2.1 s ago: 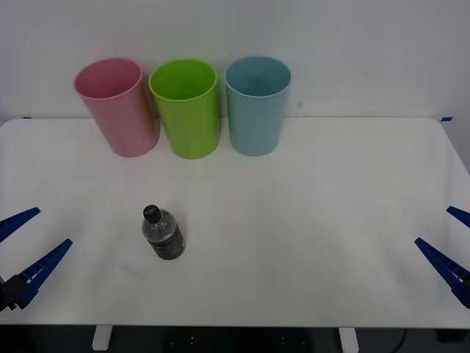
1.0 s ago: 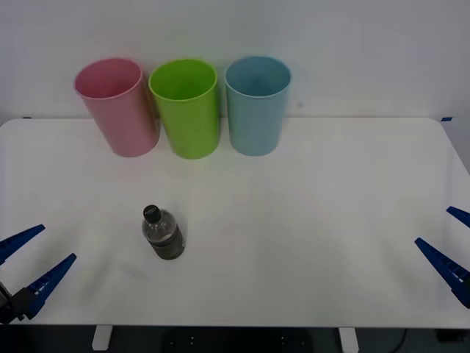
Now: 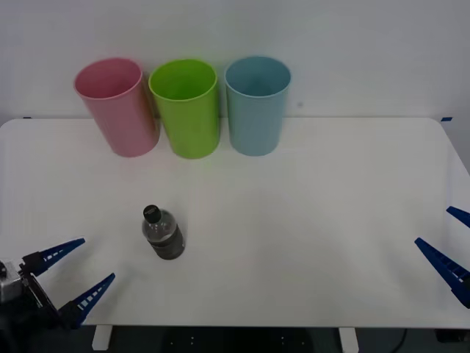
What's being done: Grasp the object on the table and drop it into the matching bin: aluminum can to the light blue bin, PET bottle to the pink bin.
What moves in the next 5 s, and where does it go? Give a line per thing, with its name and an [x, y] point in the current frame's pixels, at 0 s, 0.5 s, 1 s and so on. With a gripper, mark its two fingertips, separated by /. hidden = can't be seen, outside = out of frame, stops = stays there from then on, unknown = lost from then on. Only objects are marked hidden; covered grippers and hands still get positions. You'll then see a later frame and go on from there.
PET bottle with black cap: [163, 234] [163, 234] [163, 234] [163, 234] [163, 234] [163, 234] [158, 231] [135, 215] [109, 191] [71, 147] [43, 102]
robot's left gripper: [109, 273]/[81, 242] [137, 267]/[112, 235] [160, 257]/[133, 227] [172, 250]/[146, 220] [182, 244]/[156, 215] [183, 240]/[160, 215] [172, 229]/[167, 224] [157, 220]/[152, 215] [121, 190]/[115, 187] [77, 147]/[71, 147] [51, 89]/[44, 89]

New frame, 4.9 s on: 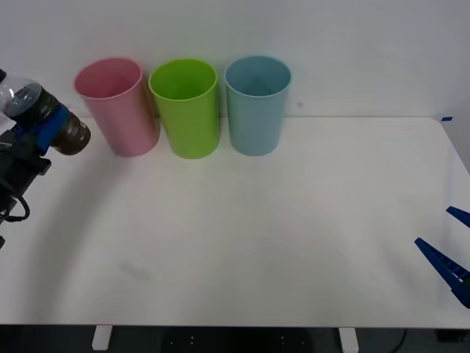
PET bottle with black cap: [43, 115] [44, 70] [62, 43] [84, 32] [97, 33] [114, 85] [122, 117] [121, 121] stops
robot's left gripper: [54, 105]/[47, 105] [55, 61]/[47, 60] [73, 36]/[65, 35] [95, 26]/[87, 25] [103, 23]/[95, 22] [121, 25]/[86, 22] [118, 47]/[80, 44] [92, 83]/[55, 80] [78, 134]/[45, 122] [58, 186]/[21, 163] [34, 225]/outside

